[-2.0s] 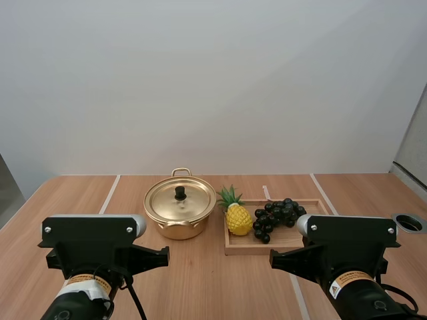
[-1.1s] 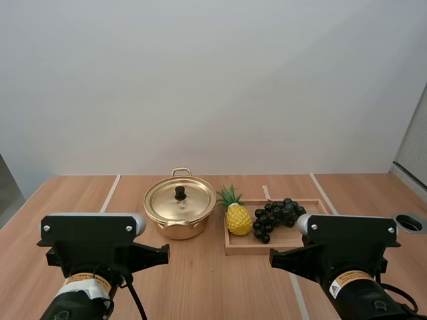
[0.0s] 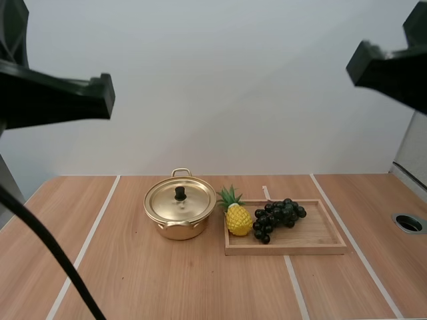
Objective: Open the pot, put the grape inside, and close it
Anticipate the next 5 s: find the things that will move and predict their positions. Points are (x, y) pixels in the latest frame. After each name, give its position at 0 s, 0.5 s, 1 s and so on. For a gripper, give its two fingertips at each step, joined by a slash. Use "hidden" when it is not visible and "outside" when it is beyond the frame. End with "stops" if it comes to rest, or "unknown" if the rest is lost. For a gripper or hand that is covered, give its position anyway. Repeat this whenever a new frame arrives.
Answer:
robot's left gripper: outside outside (112, 11)/(112, 11) (103, 29)/(126, 31) (106, 63)/(146, 85) (154, 137)/(173, 160) (174, 152)/(190, 174) (176, 157)/(190, 175) (175, 174)/(187, 191) (176, 181)/(187, 198) (181, 189)/(185, 195)
robot's right gripper: (419, 13)/(419, 13) outside (329, 19)/(329, 19) (322, 23)/(335, 25) (306, 32)/(352, 43) (306, 78)/(354, 70) (306, 87)/(354, 77) (305, 89)/(352, 80) stops

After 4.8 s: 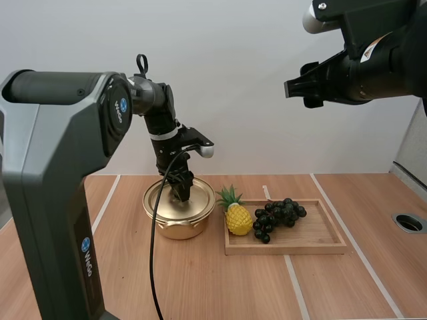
gold pot lid with black knob: (179, 199) (178, 191) (170, 85) (164, 0) hidden hidden hidden hidden hidden hidden hidden
robot's left gripper: (176, 185)/(186, 199) (181, 182)/(185, 188) (180, 110)/(186, 117) outside outside outside outside outside outside outside outside
robot's right gripper: (305, 89)/(352, 81) (301, 108)/(347, 98) (279, 153)/(319, 137) (279, 156)/(318, 138) (278, 155)/(318, 139) (278, 154)/(318, 139) (270, 152)/(311, 141) (299, 128)/(341, 150) (299, 143)/(333, 167) (282, 184)/(307, 206) (268, 204)/(288, 226)

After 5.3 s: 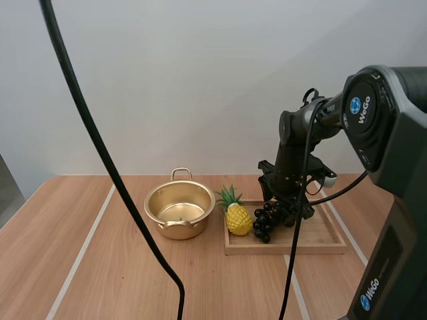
bunch of dark grapes: (278, 217) (276, 216) (277, 200) (286, 145) (305, 68) (244, 77) (196, 116) (171, 153) (173, 169) (175, 179) (177, 190)
robot's right gripper: (269, 201)/(287, 223) (267, 208)/(284, 229) (271, 207)/(282, 218) (279, 138)/(294, 148) (296, 54)/(319, 61) (224, 86)/(242, 82) (183, 117)/(196, 117) (159, 163)/(170, 157) (161, 171)/(171, 166) (164, 181)/(172, 177) (171, 198)/(178, 193)

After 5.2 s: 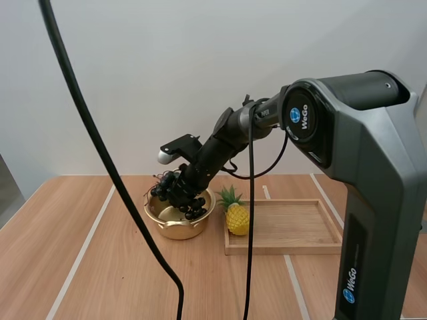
bunch of dark grapes: (177, 194) (179, 201) (179, 204) stops
robot's right gripper: (173, 204)/(180, 199) (178, 215)/(184, 210) (178, 218)/(185, 213) (171, 224)/(188, 211) (168, 195)/(186, 180) (182, 164)/(203, 146) (217, 126)/(247, 99) (272, 176)/(308, 137) (305, 179)/(305, 179) stops

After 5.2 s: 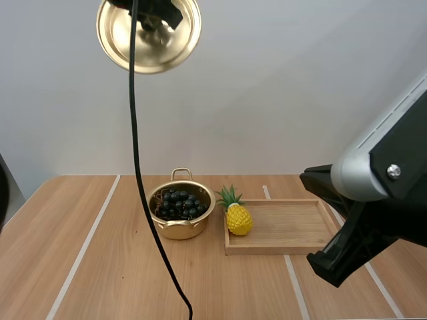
gold pot lid with black knob: (149, 25) (165, 118) (173, 169) (176, 188) (177, 195) (179, 195) stops
robot's left gripper: (144, 8)/(157, 18) (165, 109)/(172, 117) (175, 160)/(181, 166) (177, 180)/(183, 186) (178, 185)/(184, 191) (180, 185)/(186, 191) (180, 191)/(186, 196) (177, 189)/(190, 199) (168, 138)/(188, 153) (136, 60)/(169, 84) (99, 2)/(127, 18)

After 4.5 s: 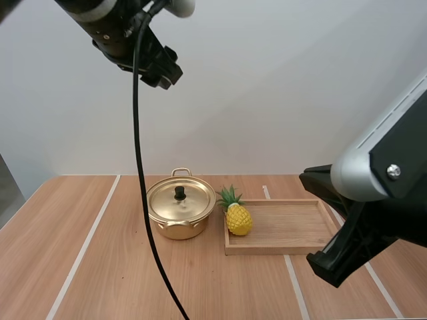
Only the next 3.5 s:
robot's left gripper: (136, 60)/(169, 84) (99, 2)/(127, 18) outside (84, 91)/(84, 92) (97, 126)/(97, 126) (117, 170)/(117, 170) (128, 205)/(128, 205) (129, 226)/(129, 226)
robot's right gripper: (305, 179)/(305, 179) (304, 179)/(304, 179) (292, 182)/(292, 182) (350, 128)/(350, 128) (337, 142)/(337, 142) (317, 197)/(317, 197) (306, 228)/(306, 228) (305, 238)/(305, 238)

